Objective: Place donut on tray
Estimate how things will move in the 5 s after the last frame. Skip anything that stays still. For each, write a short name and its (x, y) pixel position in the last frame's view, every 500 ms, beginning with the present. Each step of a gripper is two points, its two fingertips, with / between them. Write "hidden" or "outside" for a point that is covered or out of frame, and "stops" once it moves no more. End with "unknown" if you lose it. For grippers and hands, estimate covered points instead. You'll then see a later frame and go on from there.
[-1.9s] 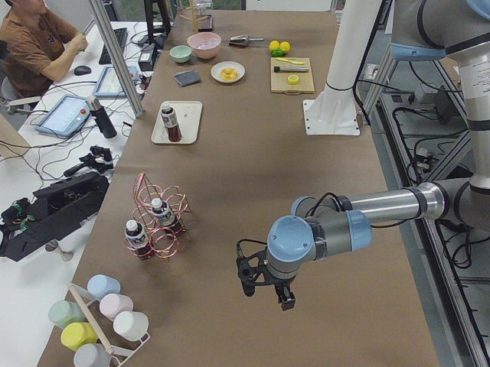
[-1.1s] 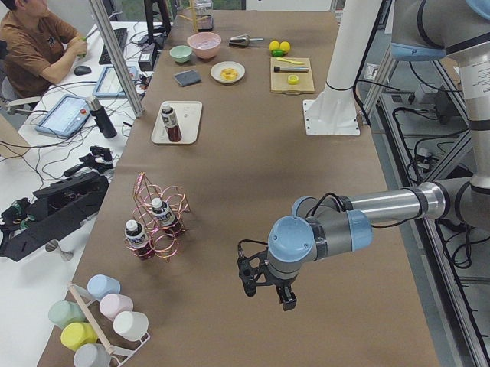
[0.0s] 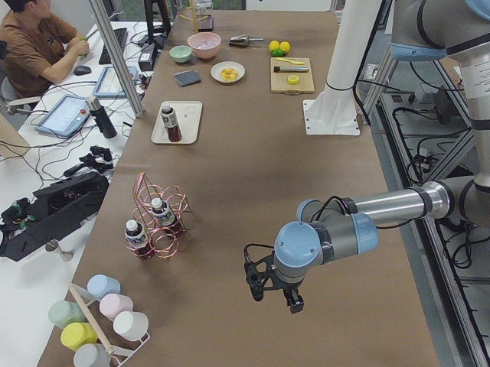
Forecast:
left gripper: outside outside outside outside outside outside outside (236, 25)/(237, 24) (232, 46)/(234, 44) (229, 65)/(231, 62) (230, 67)/(231, 64)

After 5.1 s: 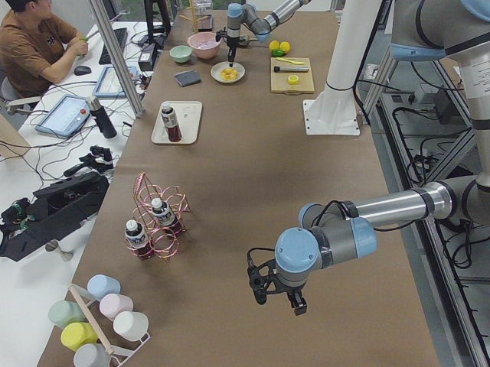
white round plate: (228, 72) (215, 83) (201, 94) (188, 104) (179, 109) (177, 113) stops
yellow glazed donut: (229, 73) (215, 85) (201, 97) (188, 108) (180, 113) (177, 116) stops
left gripper: (230, 67)/(231, 65) (220, 76)/(221, 74) (209, 85)/(210, 84) (198, 94)/(200, 93) (192, 101)/(195, 100) (192, 99)/(200, 97) (195, 94)/(208, 91) (212, 68)/(221, 65) (231, 38)/(235, 35) (246, 23)/(247, 21) (256, 15)/(257, 14)

